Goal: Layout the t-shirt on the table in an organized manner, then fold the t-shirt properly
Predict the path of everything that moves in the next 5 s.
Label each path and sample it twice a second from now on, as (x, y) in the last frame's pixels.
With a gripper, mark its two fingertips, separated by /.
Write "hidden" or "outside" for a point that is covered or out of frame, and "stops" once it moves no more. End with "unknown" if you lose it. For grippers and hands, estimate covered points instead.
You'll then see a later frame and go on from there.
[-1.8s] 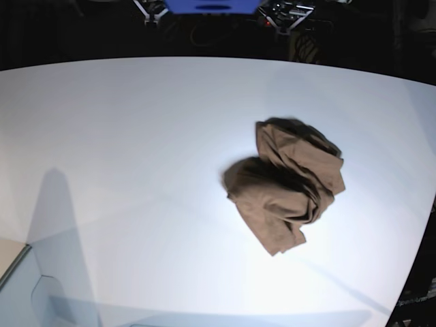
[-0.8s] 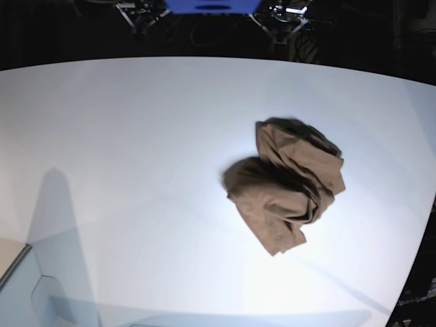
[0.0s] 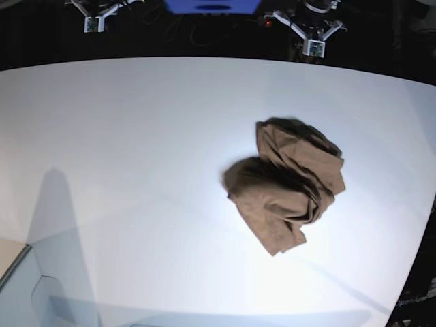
brown t-shirt: (285, 184) (285, 184) (285, 184) (285, 184) (285, 184) (285, 184) (285, 184) (285, 185) (289, 191) (295, 197) (301, 204)
robot's left gripper: (295, 45)/(294, 45) (316, 43)/(316, 43) (326, 70)/(311, 69) (338, 148)/(322, 149) (341, 162)/(308, 167) (323, 145)/(291, 152) (307, 144)/(278, 149) (289, 154)/(288, 154) (348, 157)/(347, 157) (390, 197)/(389, 198) (337, 276)/(337, 276)
robot's right gripper: (109, 27)/(108, 27) (80, 54)/(78, 54) (89, 95)/(87, 95) (159, 119)/(135, 122) (166, 119)/(143, 122) (165, 118)/(142, 121) (164, 118)/(141, 122) (162, 121)/(140, 125) (163, 127)/(140, 131) (164, 122)/(141, 126) (163, 105)/(142, 108)

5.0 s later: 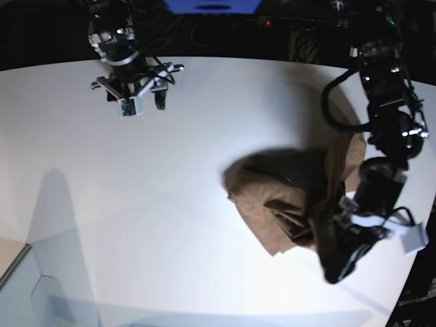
brown t-shirt: (301, 204) (270, 208) (267, 217) (300, 217) (311, 206) (293, 194) (284, 193) stops
robot's left gripper: (337, 276)/(337, 276) (209, 266)/(208, 265) (290, 294)/(289, 294) (385, 321)/(384, 321) (400, 283)/(399, 283) (227, 246)/(210, 247) (318, 229)/(302, 235) (362, 189)/(354, 203) (368, 194)/(354, 205) (366, 181)/(352, 192) (368, 176)/(354, 186)
robot's right gripper: (163, 105)/(142, 108) (164, 95)/(143, 98) (166, 95)/(145, 99) (166, 102)/(145, 106) (166, 107)/(145, 110) (133, 107)/(113, 107) (115, 109)/(96, 108) (133, 130)/(112, 129) (160, 169)/(139, 171) (228, 205)/(198, 217) (240, 213)/(211, 224)

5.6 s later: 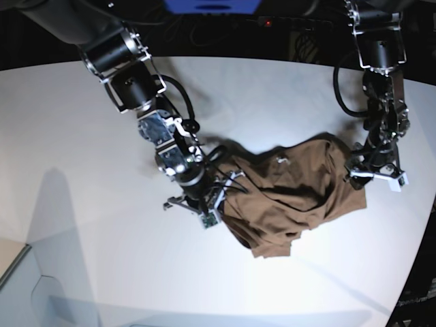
brown t-shirt: (285, 193) (257, 187) (229, 182) (217, 179) (230, 208) (266, 283) (320, 283) (285, 181) (272, 158) stops
robot's left gripper: (368, 175)/(354, 186) (367, 171)/(353, 181) (360, 173)/(346, 182) (314, 186)/(300, 195) (330, 226)/(330, 226) (398, 315)/(398, 315) outside (412, 171)/(411, 172) (383, 126)/(379, 137) (399, 173)/(389, 185) (347, 202)/(333, 213)
robot's right gripper: (220, 212)/(215, 214) (163, 237)/(162, 237) (116, 177)/(115, 177) (117, 158)/(116, 158) (102, 202)/(100, 202) outside outside (161, 191)/(159, 191) (149, 141)/(129, 148) (129, 158)/(103, 161) (188, 162)/(161, 171)

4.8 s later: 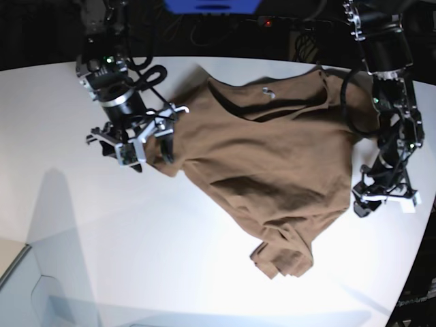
brown t-shirt: (272, 158) (272, 158) (286, 147) (288, 143) (287, 143) (252, 149) (214, 156) (206, 157) (206, 157) (215, 155) (227, 151)
robot's left gripper: (374, 203)/(361, 215) (344, 193)/(331, 204) (372, 161)/(359, 171) (370, 150)/(357, 160) (369, 151)/(356, 160) (353, 141)/(340, 151) (300, 157)/(283, 163) (308, 197)/(293, 207) (285, 212)/(271, 219) (293, 193)/(292, 193) (333, 170)/(332, 171)
robot's right gripper: (167, 159)/(141, 166) (199, 185)/(173, 195) (228, 167)/(206, 178) (250, 198)/(230, 209) (246, 189)/(227, 199) (187, 214)/(185, 214) (138, 231)/(137, 230) (134, 209)/(117, 207) (119, 208)/(98, 205) (118, 207)/(97, 204) (149, 189)/(128, 189)

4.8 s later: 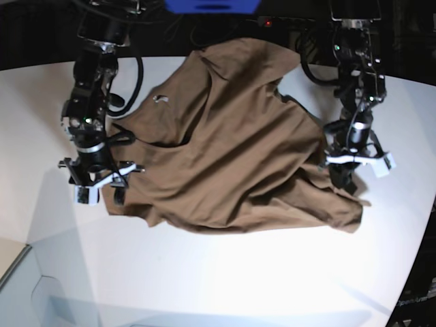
brown t-shirt: (228, 151) (226, 150) (230, 146) (238, 142) (238, 142) (226, 155) (213, 173) (210, 177) stops
robot's left gripper: (337, 188)/(337, 188) (342, 168)/(341, 168) (358, 145)/(357, 145) (377, 161)/(377, 161) (376, 158)/(376, 159) (343, 149)/(342, 150) (306, 137)/(305, 138) (314, 124)/(297, 129) (335, 125)/(318, 131) (336, 117)/(320, 124) (357, 104)/(342, 112)
robot's right gripper: (122, 201)/(101, 199) (167, 171)/(146, 173) (176, 143)/(153, 147) (216, 90)/(185, 99) (219, 76)/(191, 84) (151, 140)/(124, 145) (103, 182)/(75, 184) (152, 127)/(121, 129) (167, 113)/(137, 118) (167, 106)/(138, 110) (167, 106)/(138, 111)

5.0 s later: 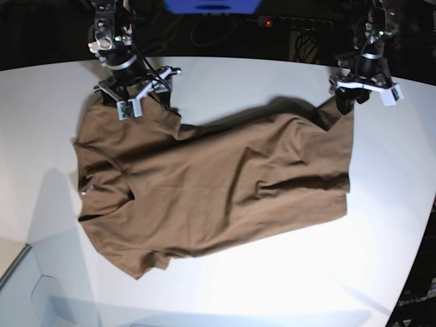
brown t-shirt: (210, 177) (210, 177) (212, 175) (232, 196) (269, 221) (245, 255) (249, 206) (228, 213) stops
robot's left gripper: (357, 104)/(342, 112) (354, 105)/(342, 112) (353, 112)/(352, 113) (408, 172)/(407, 173) outside outside (391, 265)/(390, 265) (370, 276)/(354, 283) (376, 215)/(356, 221) (369, 171)/(350, 177) (359, 173)/(354, 175)
robot's right gripper: (167, 106)/(138, 111) (167, 106)/(138, 111) (155, 106)/(150, 107) (136, 152)/(134, 152) (92, 230)/(90, 230) (33, 304)/(31, 303) (143, 293)/(142, 293) (157, 287)/(141, 286) (149, 222)/(119, 219) (154, 150)/(124, 147) (153, 141)/(124, 139)

